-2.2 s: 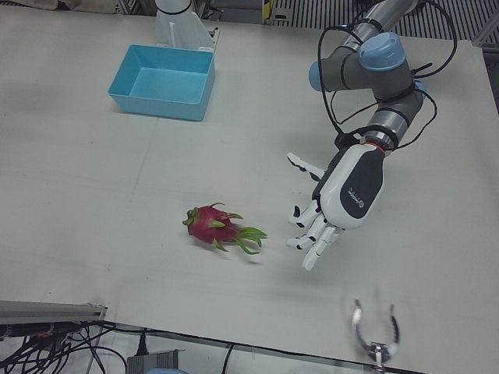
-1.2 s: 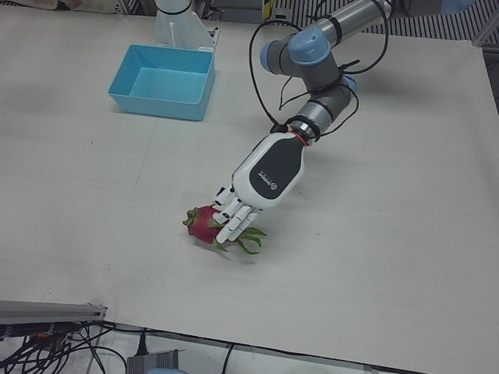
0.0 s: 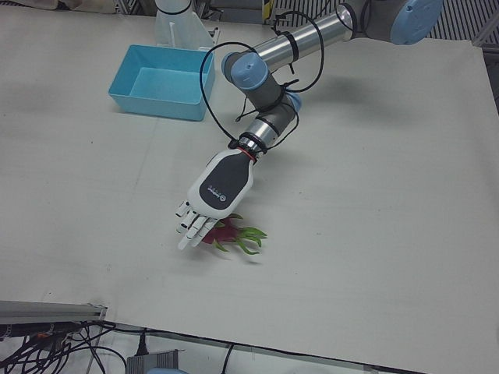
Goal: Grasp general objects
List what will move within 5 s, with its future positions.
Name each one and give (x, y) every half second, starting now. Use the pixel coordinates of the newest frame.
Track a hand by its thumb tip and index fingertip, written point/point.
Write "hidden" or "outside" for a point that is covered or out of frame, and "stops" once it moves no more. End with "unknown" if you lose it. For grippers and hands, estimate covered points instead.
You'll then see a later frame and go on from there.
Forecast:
pink dragon fruit: (220, 228) (220, 228) (218, 225) (216, 222) (215, 221) (214, 220) (215, 217) (216, 215) (207, 204) (189, 187) (172, 169)
white five-fingered robot hand: (211, 182)/(178, 214) (215, 193)/(184, 223) (215, 196)/(182, 227) (213, 199)/(180, 230) (213, 200)/(178, 231) (213, 200)/(178, 231) (211, 202)/(180, 230) (209, 204)/(182, 229) (199, 195)/(173, 218) (181, 175)/(153, 197) (163, 156)/(134, 177)

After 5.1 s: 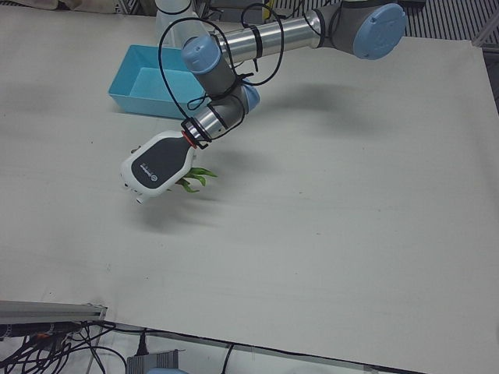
pink dragon fruit: (168, 166) (133, 105) (127, 77) (125, 54) (126, 44) (127, 42) (129, 40) (136, 47) (145, 57) (156, 68) (171, 76)
white five-fingered robot hand: (160, 152)/(130, 173) (138, 92)/(100, 102) (136, 65)/(96, 70) (137, 43)/(96, 43) (139, 33)/(93, 31) (140, 30)/(88, 27) (141, 27)/(83, 24) (142, 24)/(79, 22) (142, 20)/(77, 22) (147, 27)/(82, 33) (172, 82)/(121, 97)

